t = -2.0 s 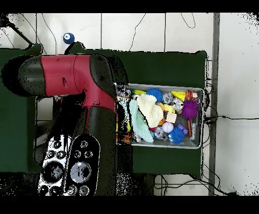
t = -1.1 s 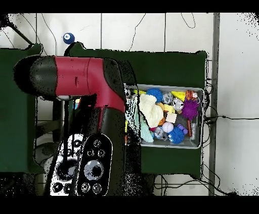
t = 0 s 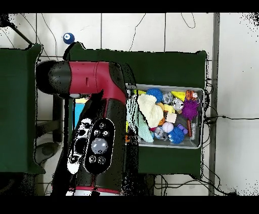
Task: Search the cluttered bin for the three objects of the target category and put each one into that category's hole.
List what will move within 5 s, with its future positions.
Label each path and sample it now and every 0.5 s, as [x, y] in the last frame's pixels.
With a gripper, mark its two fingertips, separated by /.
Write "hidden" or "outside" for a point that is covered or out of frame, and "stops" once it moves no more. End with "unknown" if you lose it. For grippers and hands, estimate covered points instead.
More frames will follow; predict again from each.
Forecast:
gripper: [92, 80]/[101, 83] [98, 83]/[98, 83] [95, 80]/[95, 80] [93, 81]/[93, 81] [92, 89]/[92, 89] [93, 92]/[93, 92] [94, 96]/[94, 96] [92, 94]/[92, 94] [91, 94]/[91, 94] [93, 93]/[93, 93] [94, 93]/[94, 93]

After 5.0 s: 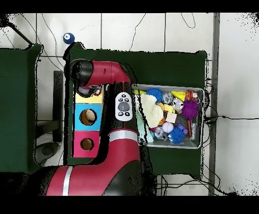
gripper: [94, 93]/[94, 93] [90, 92]/[96, 93] [91, 92]/[95, 93] [94, 91]/[94, 91] [94, 91]/[94, 91] [94, 91]/[94, 91] [94, 91]/[94, 91] [93, 86]/[93, 86] [92, 84]/[92, 84] [91, 74]/[91, 74] [92, 72]/[92, 72]

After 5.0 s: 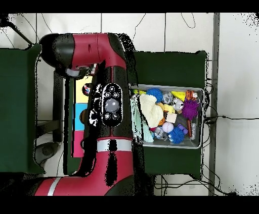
gripper: [92, 72]/[92, 72] [91, 76]/[91, 76] [90, 81]/[90, 81] [90, 84]/[90, 84] [90, 84]/[90, 84] [90, 84]/[90, 84] [90, 85]/[90, 85] [94, 92]/[94, 92] stops

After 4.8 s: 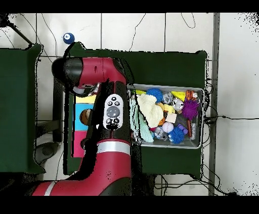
gripper: [95, 91]/[95, 91] [91, 91]/[91, 91] [89, 91]/[89, 91] [87, 90]/[87, 90] [86, 90]/[86, 90] [86, 90]/[86, 90] [85, 90]/[85, 90] [85, 93]/[85, 93] stops

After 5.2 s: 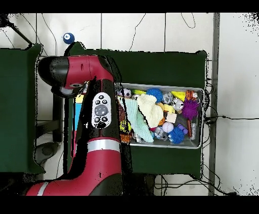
gripper: [85, 93]/[85, 93] [85, 93]/[85, 93] [85, 92]/[85, 92] [85, 92]/[85, 92] [85, 91]/[85, 91] [86, 91]/[86, 91] [86, 91]/[86, 91] [86, 90]/[86, 90] [96, 86]/[96, 86] [98, 89]/[98, 89] [98, 89]/[98, 89]

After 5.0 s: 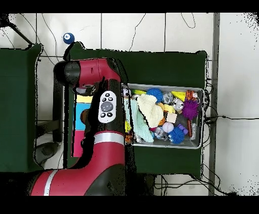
gripper: [98, 89]/[98, 89] [97, 88]/[98, 89] [97, 88]/[98, 88] [98, 88]/[98, 88] [97, 88]/[97, 88] [97, 89]/[97, 89] [95, 88]/[95, 88] [93, 85]/[93, 85] [93, 81]/[93, 81] [92, 76]/[92, 76] [96, 73]/[96, 73]

